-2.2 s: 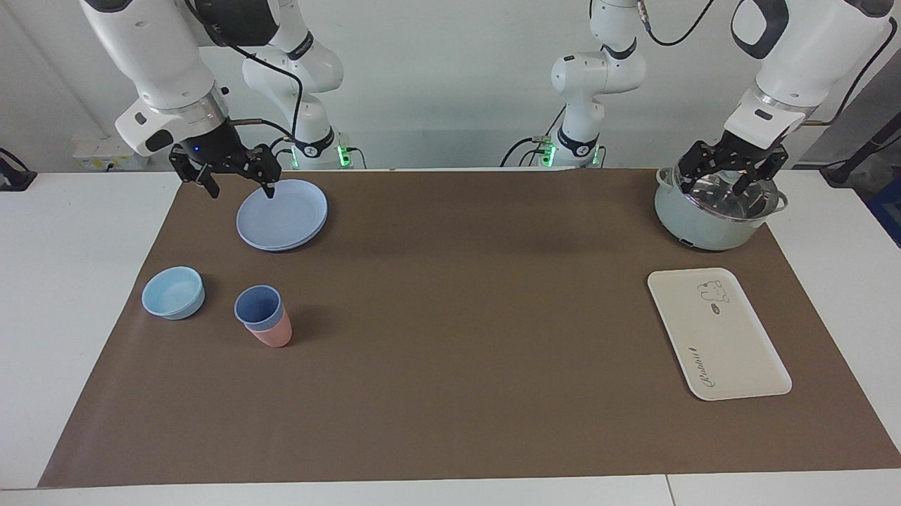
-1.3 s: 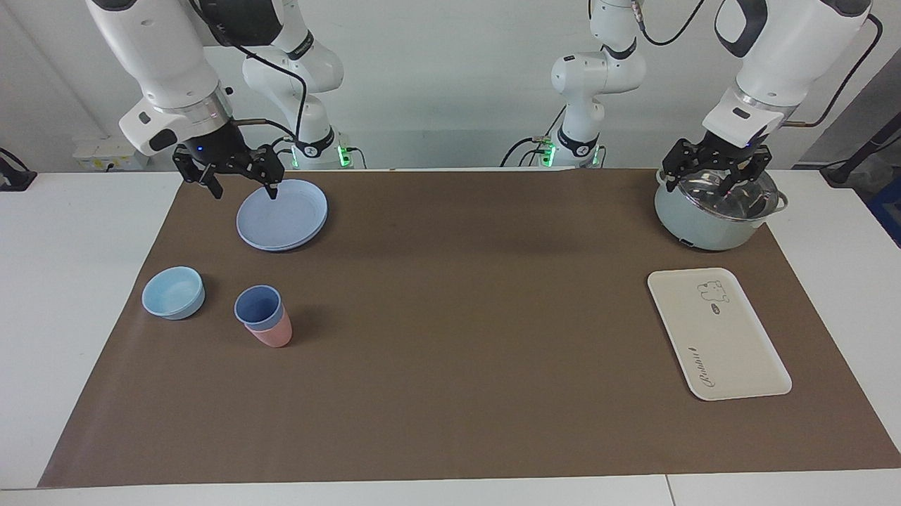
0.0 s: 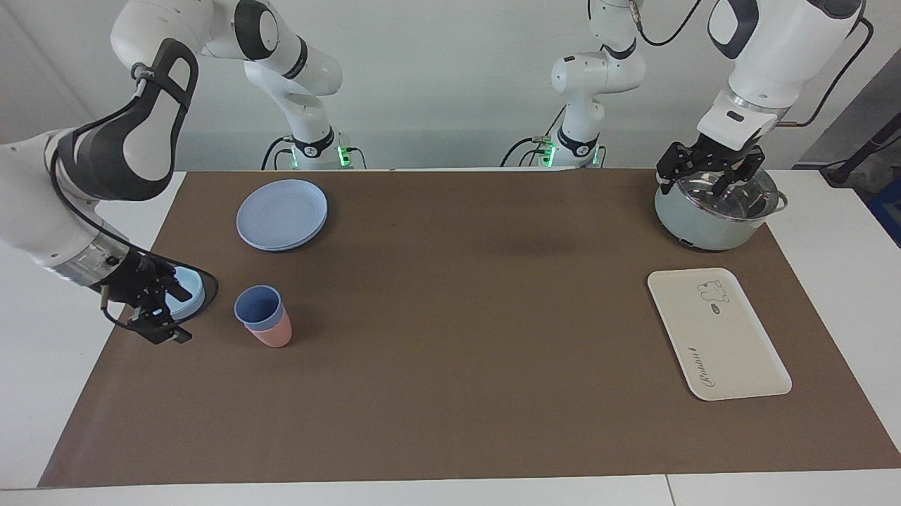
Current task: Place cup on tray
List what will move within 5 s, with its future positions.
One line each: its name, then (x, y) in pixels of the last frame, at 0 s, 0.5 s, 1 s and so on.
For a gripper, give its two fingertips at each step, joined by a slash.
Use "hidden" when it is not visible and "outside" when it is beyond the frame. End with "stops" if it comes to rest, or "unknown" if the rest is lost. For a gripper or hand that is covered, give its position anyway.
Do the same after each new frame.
blue cup: (262, 313) (262, 313) (262, 313) (262, 313) (265, 312) (273, 305) (302, 287) (371, 261) (439, 241) (463, 239) (463, 240)
pink cup: (269, 323) (269, 323) (269, 323) (269, 323) (272, 322) (280, 317) (307, 302) (372, 278) (436, 260) (457, 259) (456, 260)
robot's left gripper: (668, 190)/(716, 191) (668, 190)/(716, 191) (668, 190)/(716, 191) (668, 190)/(716, 191) (668, 190)/(716, 191) (668, 191)/(717, 192) (668, 191)/(717, 192) (667, 193)/(715, 193) (599, 215)/(640, 209) (497, 214)/(533, 211) (464, 235)/(495, 233)
robot's right gripper: (188, 300)/(188, 337) (209, 315)/(205, 354) (234, 319)/(232, 358) (261, 307)/(260, 344) (270, 306)/(267, 342) (286, 305)/(283, 333) (309, 290)/(309, 317) (377, 263)/(383, 290) (436, 246)/(441, 275) (458, 244)/(461, 272) (457, 245)/(460, 274)

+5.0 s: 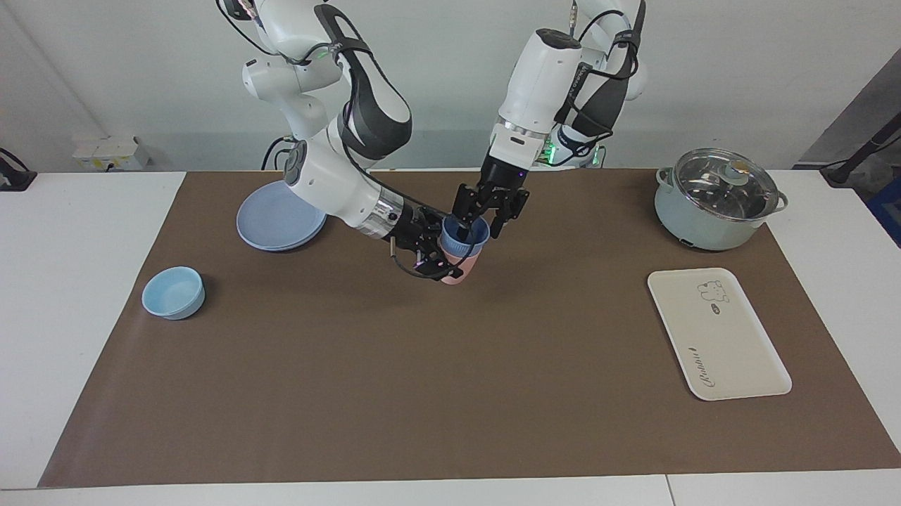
blue cup: (463, 240) (464, 238) (484, 231) (597, 246) (697, 270) (721, 283) (714, 290) (707, 296) stops
pink cup: (456, 260) (454, 262) (447, 265) (389, 285) (318, 306) (290, 317) (283, 320) (277, 323) stops
robot's left gripper: (464, 236)/(494, 234) (480, 240)/(484, 239) (496, 227)/(498, 227) (617, 242)/(619, 241) (736, 261)/(737, 260) (728, 286)/(730, 286) (721, 296)/(737, 291) (703, 253)/(742, 247) (650, 232)/(695, 232) (672, 182)/(722, 185) (671, 184)/(719, 187)
robot's right gripper: (457, 245)/(460, 274) (456, 246)/(458, 275) (452, 249)/(454, 278) (393, 275)/(385, 308) (320, 296)/(308, 329) (305, 305)/(295, 336) (292, 315)/(276, 351) (255, 320)/(246, 352) (212, 299)/(233, 317) (217, 251)/(257, 259) (230, 228)/(274, 233)

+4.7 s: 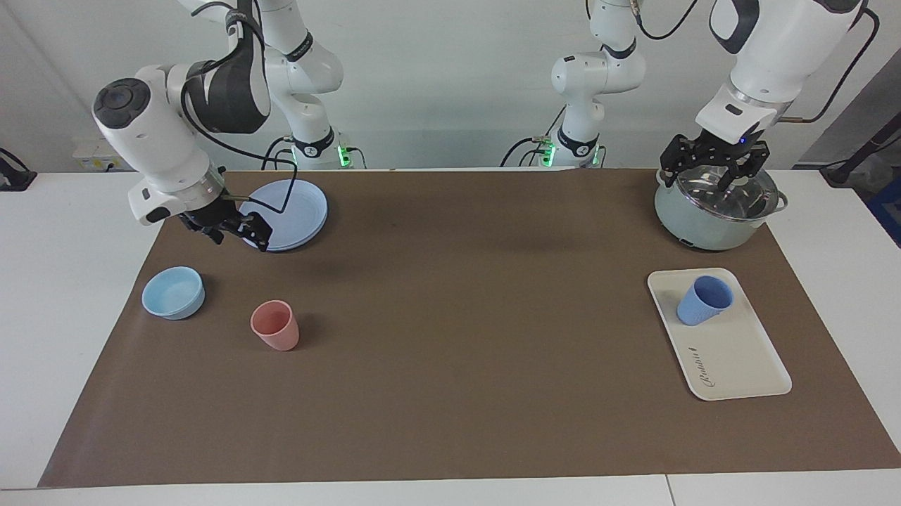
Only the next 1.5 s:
robot's right gripper: (222, 241)/(263, 248) (233, 222)/(279, 226) (221, 210)/(271, 211) (214, 199)/(265, 200)

